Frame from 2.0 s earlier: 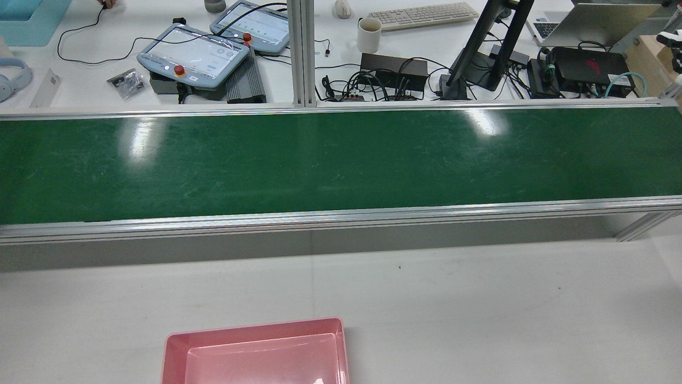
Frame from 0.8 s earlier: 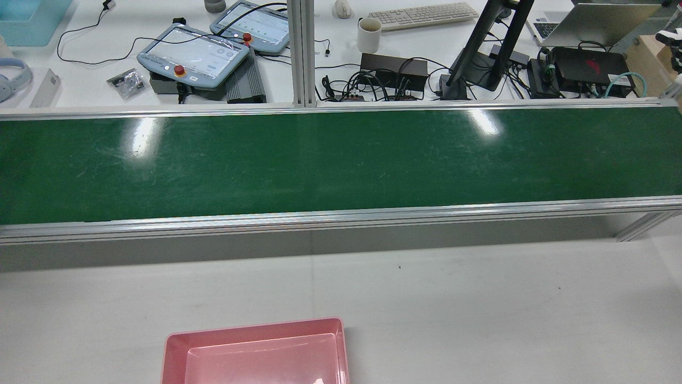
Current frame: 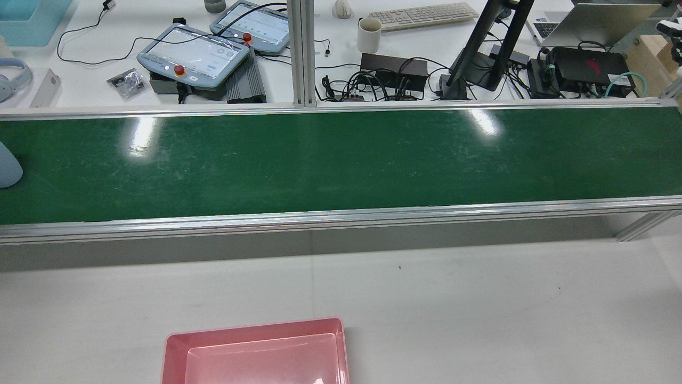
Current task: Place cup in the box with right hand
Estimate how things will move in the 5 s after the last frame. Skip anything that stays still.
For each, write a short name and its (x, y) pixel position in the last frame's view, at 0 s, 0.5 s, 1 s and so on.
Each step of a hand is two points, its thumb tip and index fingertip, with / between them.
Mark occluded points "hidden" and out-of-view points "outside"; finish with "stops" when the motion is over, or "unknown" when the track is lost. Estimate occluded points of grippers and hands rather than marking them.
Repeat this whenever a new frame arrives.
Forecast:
light blue plastic cup: (2, 162) (14, 156) (30, 154) (49, 153) (72, 152) (94, 151) (116, 150) (138, 149) (160, 149) (181, 149) (203, 148)

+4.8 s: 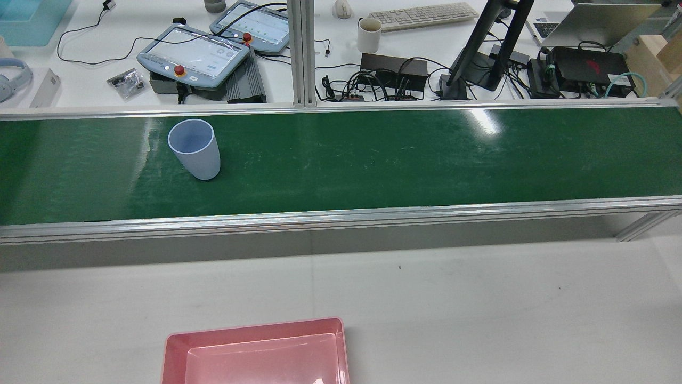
light blue plastic cup: (195, 148) (217, 147) (238, 147) (259, 146) (281, 146) (303, 146) (324, 145) (345, 144) (367, 144) (387, 143) (408, 142)
right robot hand: outside (680, 67)/(659, 10) (649, 80)/(621, 19) (619, 94)/(592, 36) (608, 95)/(589, 43) (597, 89)/(585, 47) (584, 91)/(570, 45) (574, 99)/(555, 46) (560, 108)/(541, 54) (543, 118)/(525, 65) (530, 127)/(511, 73)

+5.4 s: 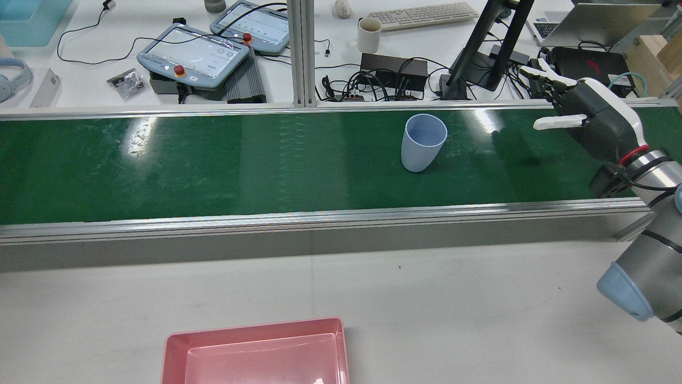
light blue plastic cup: (423, 142) (442, 141) (461, 141) (480, 141) (492, 141) (491, 138) (505, 114) (444, 155) (379, 217) (331, 308) (327, 344)
right robot hand: (535, 125)/(520, 69) (515, 136)/(504, 83) (500, 145)/(490, 93) (492, 151)/(480, 98) (481, 152)/(470, 99) (474, 139)/(463, 103) (485, 110)/(470, 69) (424, 157)/(403, 110) (359, 228)/(330, 175) (308, 338)/(275, 274) (303, 375)/(272, 306)

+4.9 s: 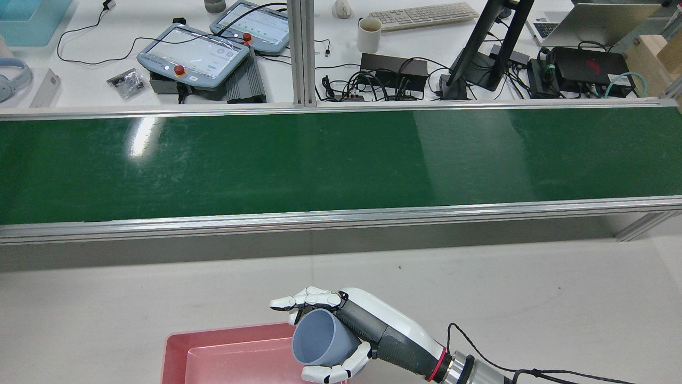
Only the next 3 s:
light blue plastic cup: (327, 341) (286, 362) (219, 382) (214, 378) (213, 361) stops
right robot hand: (303, 373)/(271, 305) (301, 381)/(273, 310) (301, 374)/(274, 305) (321, 290)/(293, 213) (448, 120)/(430, 63) (542, 102)/(532, 55) (636, 84)/(634, 47)

